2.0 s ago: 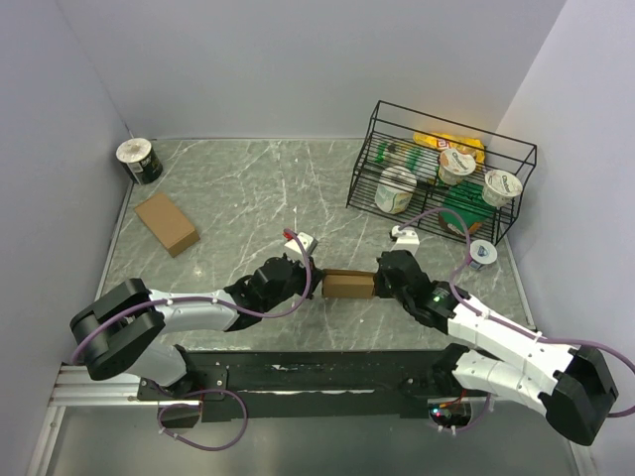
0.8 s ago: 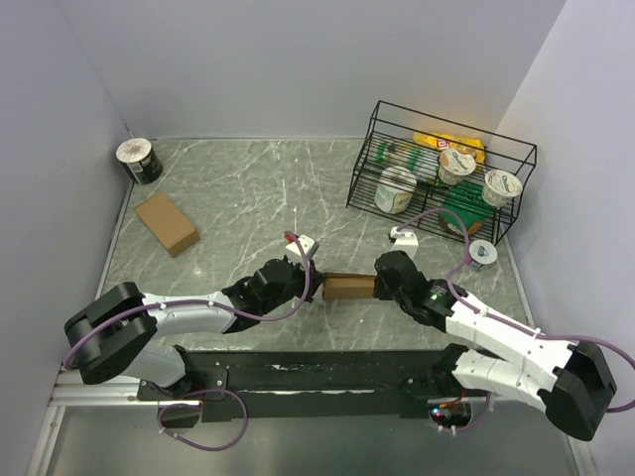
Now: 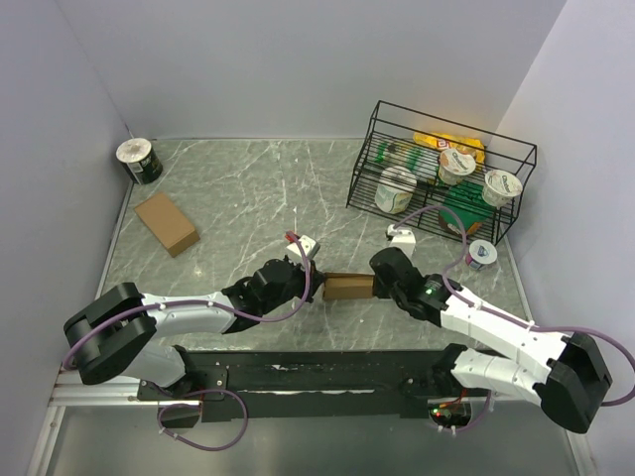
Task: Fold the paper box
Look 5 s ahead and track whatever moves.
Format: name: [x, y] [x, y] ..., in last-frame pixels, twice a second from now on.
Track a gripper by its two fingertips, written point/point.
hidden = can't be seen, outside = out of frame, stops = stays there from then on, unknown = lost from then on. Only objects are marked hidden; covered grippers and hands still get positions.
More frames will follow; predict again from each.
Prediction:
robot's right gripper: [378, 281]/[378, 281] [376, 285]/[396, 284] [371, 272]/[378, 270] [373, 274]/[379, 271] [373, 273]/[377, 271] [374, 270]/[374, 270] [371, 271]/[371, 271] [370, 274]/[370, 274] stops

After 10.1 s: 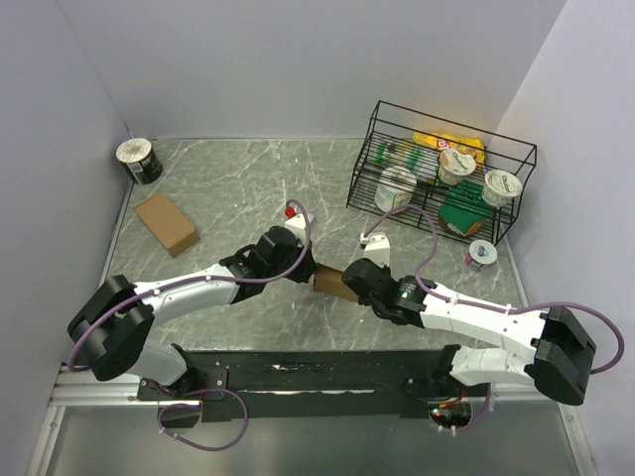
brown paper box: [338, 283] [338, 283] [337, 283] [337, 284] [337, 285] [337, 285] [336, 285] [337, 286] [338, 286] [342, 288] [349, 294]
robot's left gripper: [317, 267]/[317, 267] [318, 267]/[318, 267] [317, 269]/[317, 269] [315, 270]/[315, 270] [315, 270]/[315, 270] [316, 272]/[316, 272] [316, 274]/[316, 274] [318, 273]/[318, 273] [318, 273]/[318, 273] [318, 274]/[318, 274] [328, 283]/[328, 283]
robot's right gripper: [366, 287]/[366, 287] [366, 287]/[366, 287] [365, 287]/[365, 287] [365, 288]/[365, 288] [365, 288]/[365, 288] [365, 288]/[365, 288] [366, 288]/[366, 288] [367, 287]/[367, 287] [368, 287]/[368, 287] [368, 287]/[368, 287] [361, 297]/[383, 294]

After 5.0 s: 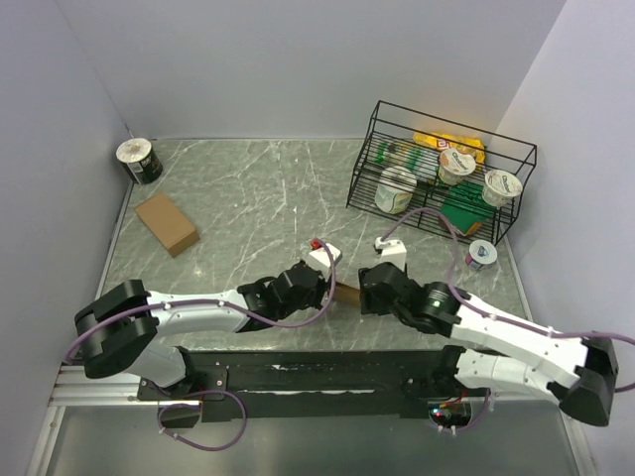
robot's left gripper: [329, 283]/[329, 283] [332, 283]/[332, 283] [334, 283]/[334, 283] [336, 282]/[336, 282] [323, 287]/[335, 297] [310, 267]/[330, 279] [334, 257]/[351, 265] [346, 260]/[357, 265] [353, 263]/[355, 264] [353, 264]/[354, 265] [350, 267]/[351, 267]
robot's right gripper: [361, 297]/[383, 293] [364, 289]/[376, 287] [364, 286]/[372, 285] [368, 291]/[372, 291] [372, 291]/[375, 291] stops

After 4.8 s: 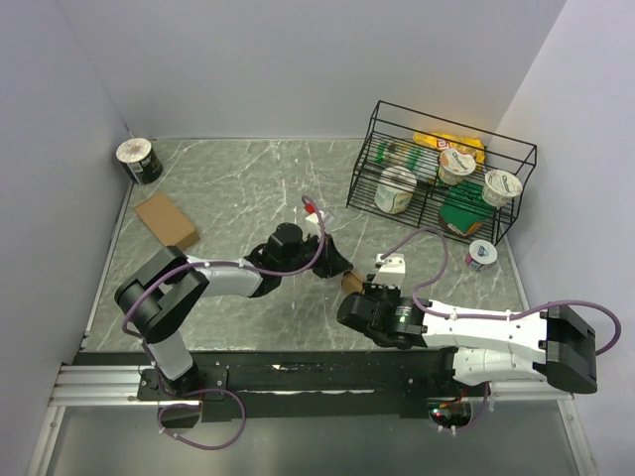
robot's left gripper: [351, 266]/[352, 266] [348, 269]/[348, 270] [350, 272]/[351, 273] [349, 276]/[350, 277] stops
robot's right gripper: [372, 293]/[378, 293] [371, 292]/[379, 293] [373, 293]/[382, 294] [374, 295]/[384, 295] [371, 295]/[386, 296] [364, 302]/[392, 300] [372, 306]/[399, 304] [372, 306]/[399, 303] [371, 306]/[397, 303] [370, 311]/[393, 310] [370, 311]/[392, 310]

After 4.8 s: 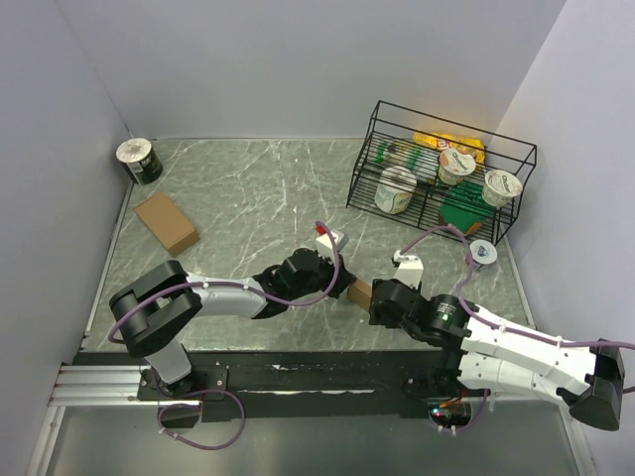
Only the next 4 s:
brown paper box: [368, 297] [361, 302] [368, 308] [368, 305] [359, 301] [324, 292] [269, 279] [246, 282] [243, 283]
robot's left gripper: [353, 279]/[353, 279] [342, 284]/[342, 284] [298, 299]/[321, 310] [329, 309]/[344, 318] [346, 301]/[356, 304] [292, 245]/[316, 248] [220, 202]/[251, 200] [203, 209]/[234, 207] [180, 204]/[213, 200]
robot's right gripper: [370, 311]/[393, 311] [353, 323]/[375, 320] [323, 326]/[355, 313] [365, 295]/[394, 295] [359, 303]/[384, 305] [329, 299]/[352, 300] [269, 275]/[291, 274] [213, 259]/[236, 258] [314, 228]/[341, 225]

